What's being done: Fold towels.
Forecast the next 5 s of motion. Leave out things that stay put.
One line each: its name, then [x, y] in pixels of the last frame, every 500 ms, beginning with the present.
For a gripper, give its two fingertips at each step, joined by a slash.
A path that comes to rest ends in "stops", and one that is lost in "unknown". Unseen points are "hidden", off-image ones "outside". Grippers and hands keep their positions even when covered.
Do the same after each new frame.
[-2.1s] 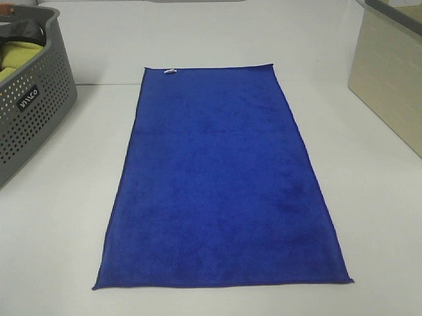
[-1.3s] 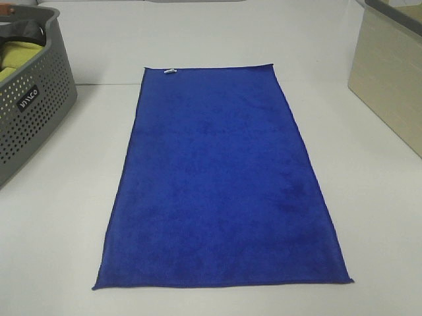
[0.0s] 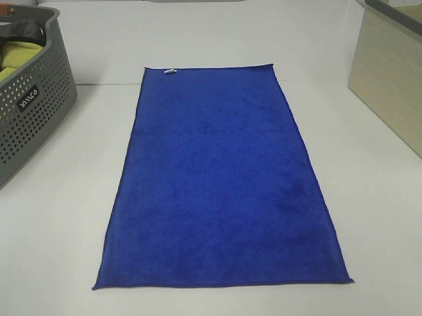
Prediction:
left gripper: outside outside outside outside outside outside [73, 217]/[41, 238] [114, 230]/[84, 245] [142, 239]/[113, 252] [140, 242]/[129, 250] [127, 256]/[124, 262]
right gripper: outside outside outside outside outside [409, 210]/[421, 225] [350, 209]/[402, 222] [338, 228]/[385, 240] [309, 234]/[341, 250] [292, 242]/[315, 252] [308, 259]/[314, 264]

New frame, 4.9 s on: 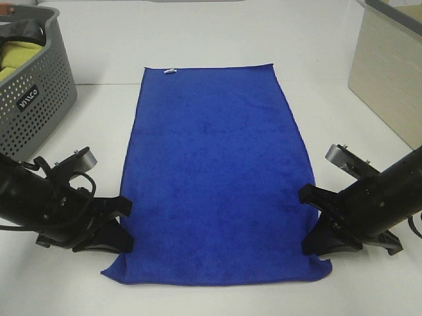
blue towel: [216, 181] [215, 204] [215, 204] [214, 157] [212, 138] [210, 127] stops
left gripper: [133, 244]/[131, 250] [112, 284]/[108, 291] [117, 261]/[113, 269] [134, 164]/[131, 170] [140, 101]/[137, 106] [141, 86]/[138, 90] [148, 78]/[129, 83] [155, 93]/[123, 100] [153, 115]/[120, 124] [146, 133]/[111, 145] [149, 145]/[121, 154]
right gripper: [303, 247]/[308, 252] [322, 287]/[328, 293] [320, 263]/[325, 271] [301, 160]/[305, 165] [281, 104]/[285, 107] [269, 90]/[273, 92] [257, 86]/[274, 93] [257, 94]/[285, 104] [263, 108]/[294, 119] [269, 127]/[300, 140] [263, 138]/[293, 143]

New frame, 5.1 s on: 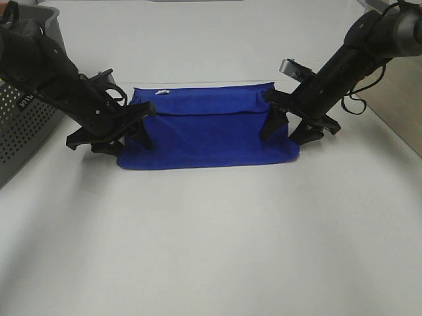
blue towel: [207, 128] [207, 130] [210, 159] [213, 167] [217, 140] [213, 138] [215, 139] [216, 140] [213, 139] [191, 134] [195, 124]
left gripper: [150, 146]/[124, 153] [138, 158]/[134, 159] [123, 188]/[119, 189] [124, 185]/[120, 186] [142, 125]/[137, 126] [135, 123]/[131, 125] [142, 125]/[118, 132] [149, 131]/[115, 141] [150, 137]/[130, 143] [124, 114]/[116, 116] [170, 74]/[157, 73]
right gripper: [261, 139]/[291, 142] [279, 149]/[284, 149] [294, 184]/[299, 185] [301, 184]/[306, 185] [291, 115]/[296, 117] [284, 128]/[289, 128] [279, 116]/[304, 122] [275, 107]/[315, 118] [275, 109]/[315, 120] [276, 109]/[316, 120] [274, 113]/[315, 125]

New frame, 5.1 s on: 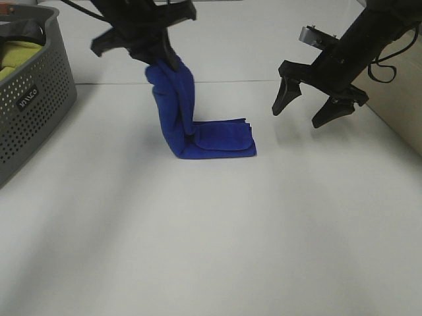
blue towel: [196, 122] [212, 130] [220, 132] [221, 134] stops
left gripper: [177, 68]/[163, 67] [234, 95]/[212, 103] [246, 52]/[213, 77] [193, 7]/[164, 34] [190, 10]/[161, 37] outside outside outside outside outside outside
right gripper: [274, 113]/[315, 126] [273, 114]/[313, 127] [256, 95]/[294, 115] [210, 58]/[241, 89] [211, 95]/[237, 122] [247, 90]/[277, 112] [281, 56]/[318, 73] [336, 0]/[369, 9] outside outside outside

